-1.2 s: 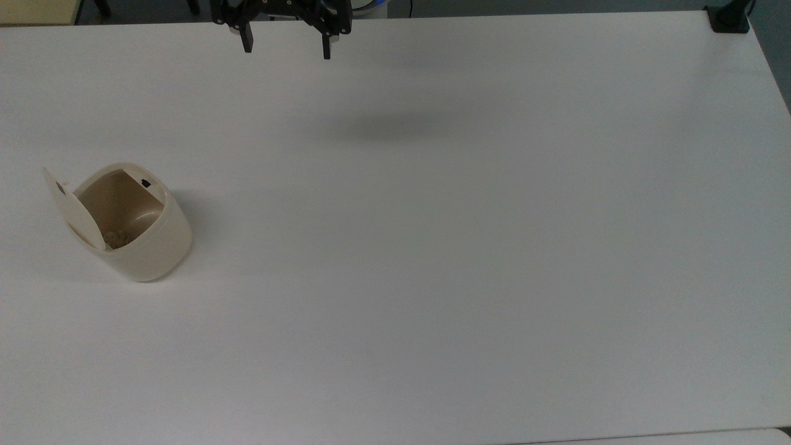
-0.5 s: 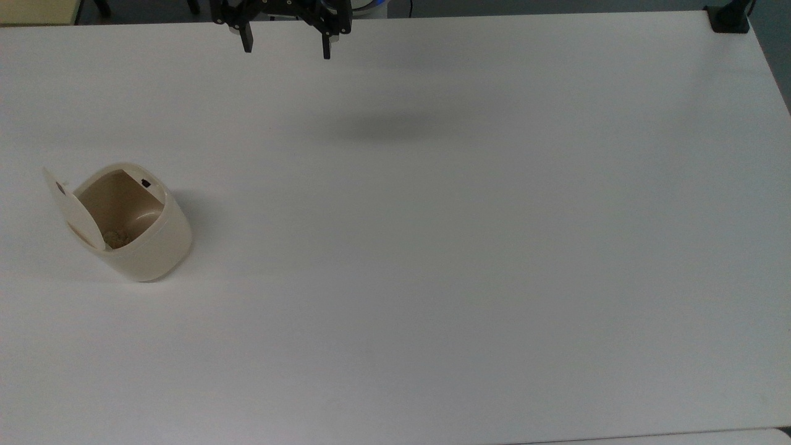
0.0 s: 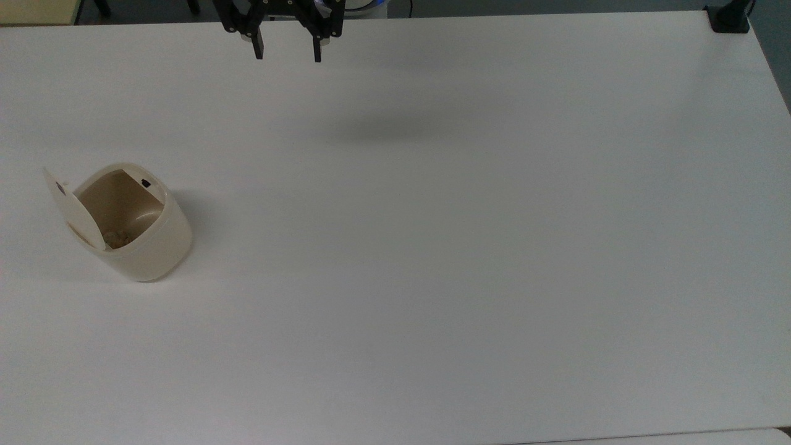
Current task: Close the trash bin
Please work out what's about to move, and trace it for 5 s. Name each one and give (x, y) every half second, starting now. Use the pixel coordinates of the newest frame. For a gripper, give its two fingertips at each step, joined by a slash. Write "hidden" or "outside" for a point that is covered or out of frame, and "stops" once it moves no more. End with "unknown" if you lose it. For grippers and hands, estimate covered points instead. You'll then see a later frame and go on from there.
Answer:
beige trash bin lid: (74, 210) (74, 210) (74, 210) (74, 210) (74, 210) (74, 210) (75, 210) (94, 209) (112, 208) stops
gripper: (260, 56)/(317, 59) (286, 63)/(294, 63) (273, 78)/(274, 78) (151, 91)/(152, 91) (18, 135)/(19, 136) (12, 171)/(13, 171) (26, 192)/(27, 193) (79, 195)/(80, 195) (134, 197)/(135, 197) (136, 199)/(137, 199) (181, 174)/(182, 175)

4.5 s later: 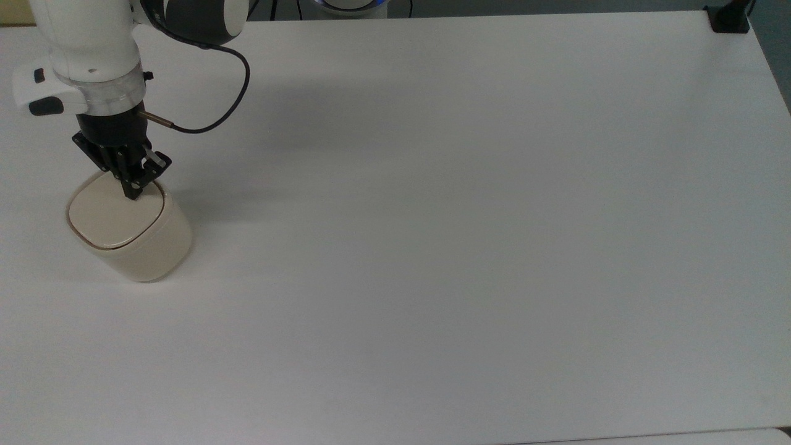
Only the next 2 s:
gripper: (136, 198)/(137, 199) (189, 171)/(190, 171) (288, 95)/(292, 95) (278, 55)/(318, 56) (256, 48)/(327, 51)

